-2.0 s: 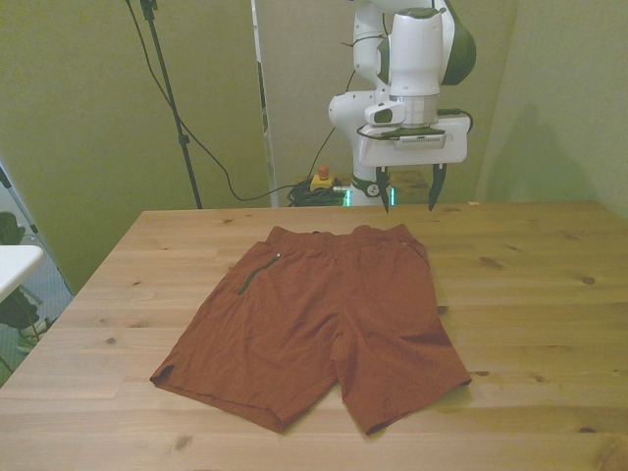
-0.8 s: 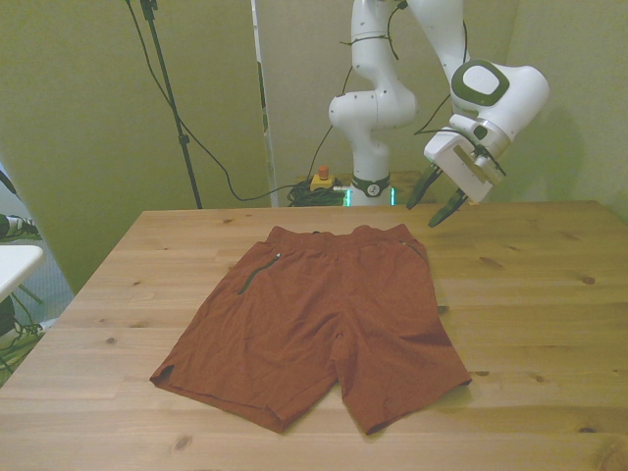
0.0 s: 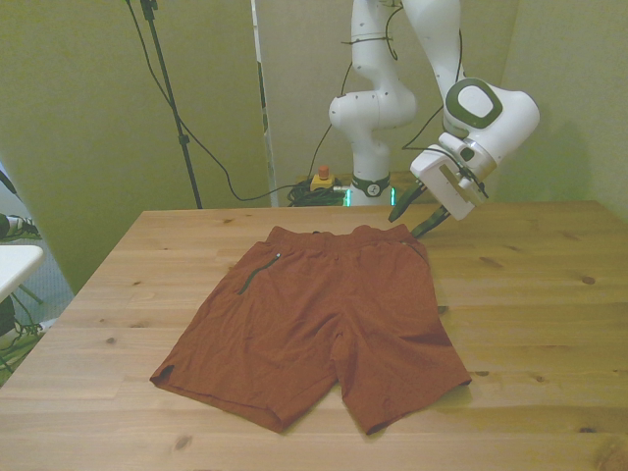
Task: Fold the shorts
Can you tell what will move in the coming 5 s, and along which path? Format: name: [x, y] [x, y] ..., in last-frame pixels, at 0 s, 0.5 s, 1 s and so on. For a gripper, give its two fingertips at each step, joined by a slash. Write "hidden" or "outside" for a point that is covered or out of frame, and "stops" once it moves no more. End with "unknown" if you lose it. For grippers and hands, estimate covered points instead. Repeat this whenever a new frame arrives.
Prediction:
rust-orange shorts: [320, 327] [320, 327] [320, 327] [320, 328] [321, 328] [323, 326] [317, 328] [311, 331] stops
gripper: [394, 219]/[412, 235] [395, 223]/[411, 237] [393, 230]/[402, 237] [397, 235]/[399, 237] [413, 232]/[413, 232] [392, 205]/[392, 205] [356, 200]/[356, 200] [304, 217]/[304, 217] [298, 235]/[298, 235] [288, 234]/[302, 236] [289, 181]/[320, 188]

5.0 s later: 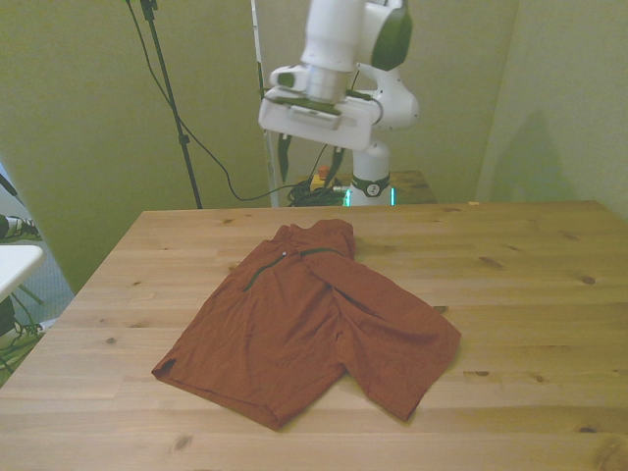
gripper: [289, 181]/[320, 188] [338, 243]/[371, 261] [406, 258]/[424, 276] [408, 275]/[425, 290] [398, 288]/[416, 304] [381, 298]/[402, 315] [382, 301]/[403, 318] [386, 310]/[399, 319] [391, 314]/[393, 316] [396, 314]/[396, 314] [365, 278]/[365, 278]

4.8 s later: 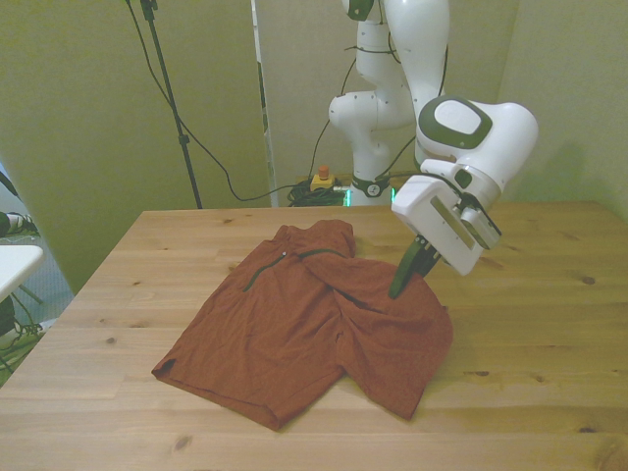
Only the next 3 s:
rust-orange shorts: [308, 328] [282, 327] [264, 328] [249, 329] stops
gripper: [396, 294]/[396, 294] [320, 267]/[320, 267] [249, 259]/[249, 259] [200, 292]/[200, 292] [129, 286]/[139, 294] [210, 258]/[246, 272] [331, 193]/[374, 190]

